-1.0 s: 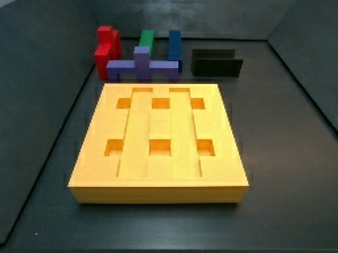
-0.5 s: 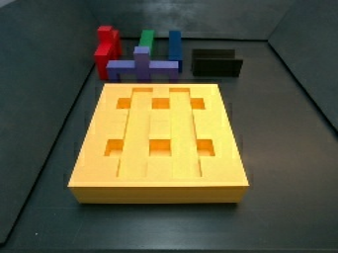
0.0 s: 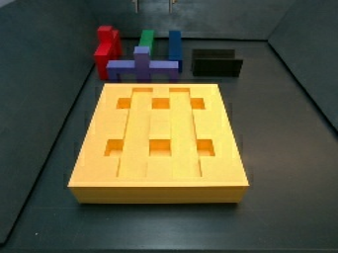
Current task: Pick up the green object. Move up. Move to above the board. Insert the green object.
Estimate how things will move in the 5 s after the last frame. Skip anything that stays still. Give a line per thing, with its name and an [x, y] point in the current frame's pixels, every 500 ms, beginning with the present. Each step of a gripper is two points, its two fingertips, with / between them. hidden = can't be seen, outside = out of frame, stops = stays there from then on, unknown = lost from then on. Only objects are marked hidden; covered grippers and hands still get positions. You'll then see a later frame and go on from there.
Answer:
green rectangular bar: [145, 49] [145, 49] [145, 49] [145, 49] [145, 49] [144, 49] [143, 49] [143, 48] [141, 45] [138, 12] hidden
robot gripper: [137, 13]/[170, 13] [134, 29]/[165, 30] [133, 37]/[163, 38] [132, 44]/[162, 44] [134, 47]/[158, 47] [137, 48]/[153, 48] [137, 48]/[151, 48] [136, 47]/[151, 47] [134, 44]/[149, 44] [130, 12]/[147, 12] outside

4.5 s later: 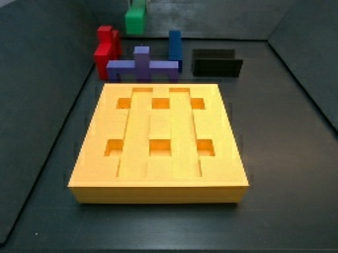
green rectangular bar: [138, 12] hidden hidden hidden hidden [133, 1] [125, 32] [128, 79] [133, 105] [135, 124] [135, 128]
robot gripper: [130, 12]/[147, 12] outside outside outside outside outside [111, 22]/[152, 23] [116, 70]/[151, 71] [119, 96]/[151, 97] [123, 114]/[151, 115] [123, 117]/[151, 119]

